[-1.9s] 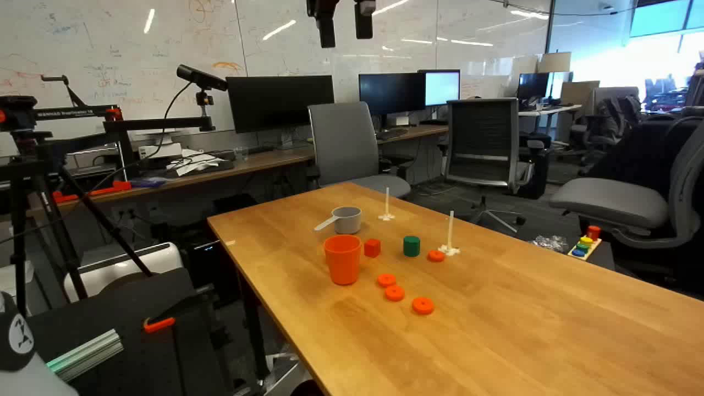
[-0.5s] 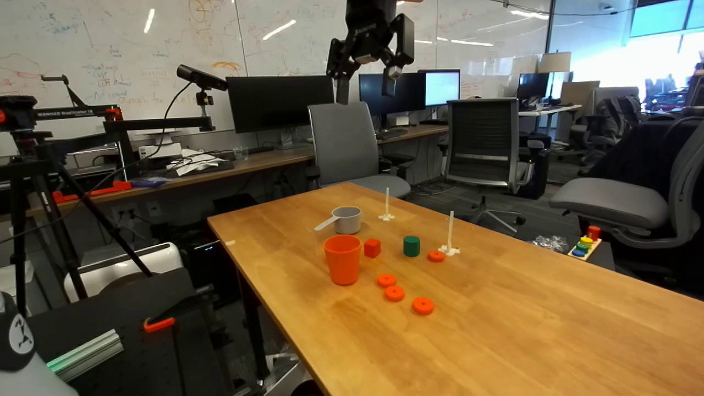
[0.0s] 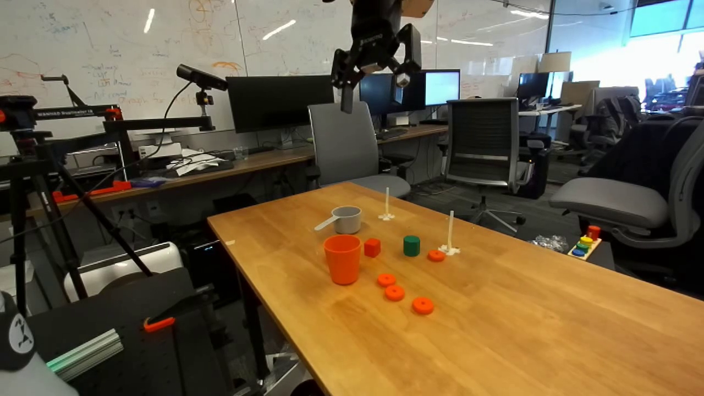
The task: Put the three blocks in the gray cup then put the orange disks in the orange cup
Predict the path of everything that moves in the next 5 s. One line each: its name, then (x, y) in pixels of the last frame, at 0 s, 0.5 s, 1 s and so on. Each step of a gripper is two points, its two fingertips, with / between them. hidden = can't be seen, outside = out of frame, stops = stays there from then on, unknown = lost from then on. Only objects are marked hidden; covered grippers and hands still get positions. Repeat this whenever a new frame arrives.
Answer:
gripper: (398, 104)/(350, 113) (399, 134)/(355, 139) (414, 157)/(373, 159) (427, 163)/(386, 164) (432, 195)/(391, 191) (420, 211)/(385, 201) (419, 215)/(385, 206) (425, 224)/(390, 214) (432, 238)/(397, 227) (428, 242)/(395, 231) (419, 248)/(392, 237)

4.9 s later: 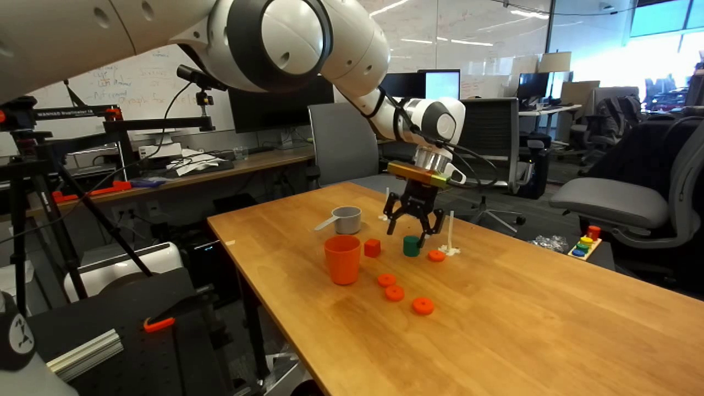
green cylinder block: (411, 246) (406, 243) (390, 217) (368, 190) (355, 190) (351, 194) (349, 200) hidden hidden hidden hidden
gripper: (420, 248)/(391, 236) (415, 245)/(400, 239) (398, 220)/(385, 214) (377, 189)/(364, 183) (362, 192)/(348, 186) (359, 196)/(346, 190) (356, 201)/(343, 195) (361, 202)/(341, 194) (382, 202)/(354, 190) (396, 215)/(368, 201) (393, 233)/(366, 219)

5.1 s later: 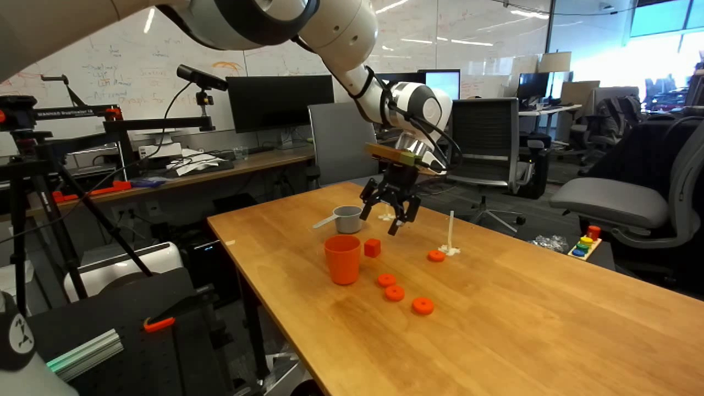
red cube block: (372, 248) (372, 248) (372, 248) (372, 248) (376, 246) (369, 225) (357, 197) (348, 205) (345, 213) stops
gripper: (391, 235)/(364, 221) (390, 242)/(361, 230) (392, 247)/(362, 236) (388, 250)/(363, 242) (384, 249)/(373, 245) (382, 220)/(372, 215) (364, 195)/(355, 191) (357, 204)/(341, 196) (364, 209)/(336, 195) (374, 218)/(342, 208) (372, 238)/(337, 233)

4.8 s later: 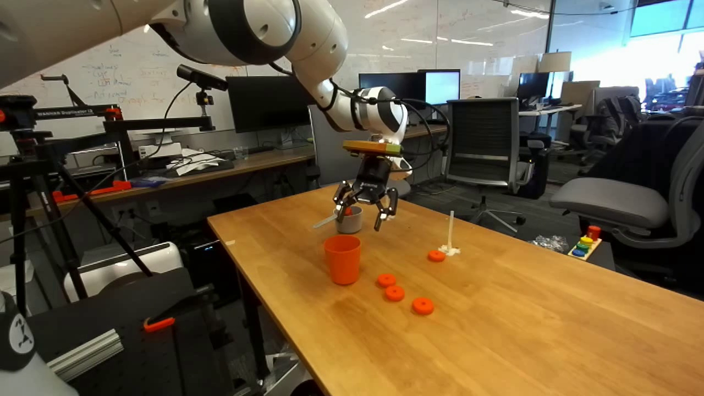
yellow block: hidden hidden hidden hidden (358, 217) (355, 194) (351, 197) (349, 207) stops
gripper: (376, 229)/(341, 222) (364, 251)/(329, 245) (357, 257)/(329, 254) (355, 256)/(342, 254) (367, 223)/(356, 222) (358, 202)/(347, 199) (354, 199)/(344, 196) (363, 206)/(341, 198) (380, 200)/(351, 190) (414, 194)/(383, 185) (441, 200)/(408, 190)

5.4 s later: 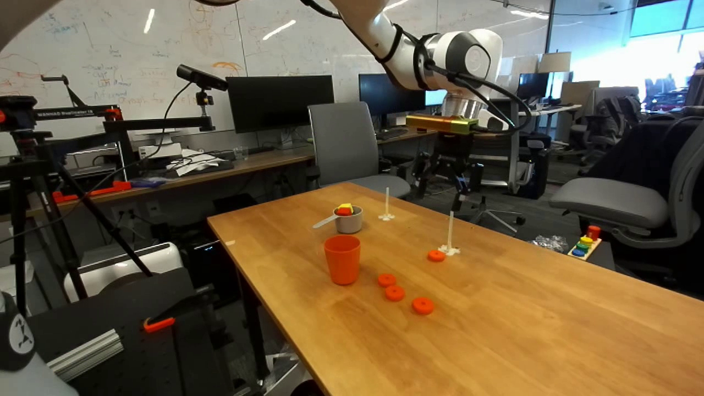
gripper: (455, 211)/(421, 200) (451, 225)/(418, 211) (451, 236)/(420, 221) (454, 242)/(423, 227) (453, 250)/(423, 234) (451, 256)/(422, 239) (446, 262)/(425, 248) (441, 258)/(436, 254) (442, 258)/(430, 250) (444, 256)/(417, 239) (440, 256)/(410, 240)

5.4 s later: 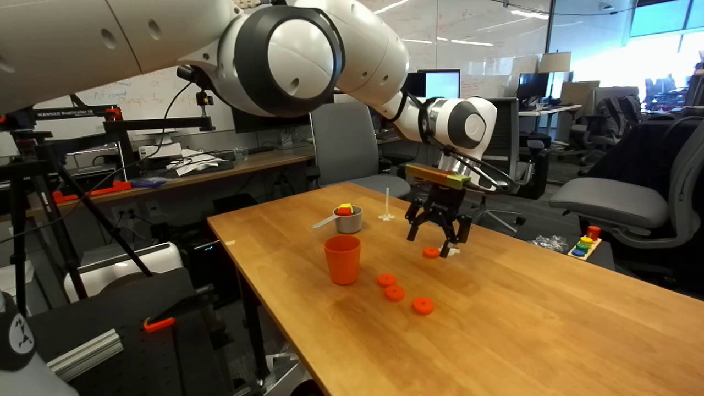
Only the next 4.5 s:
orange disk: (431, 252) (431, 252) (431, 252) (430, 249) (427, 240) (409, 226) (386, 211) (364, 195) (355, 173) (354, 179)
gripper: (443, 257)/(412, 242) (444, 256)/(414, 242) (443, 261)/(415, 248) (440, 256)/(425, 250) (436, 250)/(423, 243) (425, 220)/(411, 215) (400, 205)/(387, 199) (369, 199)/(358, 194) (363, 177)/(351, 172) (361, 184)/(350, 177)

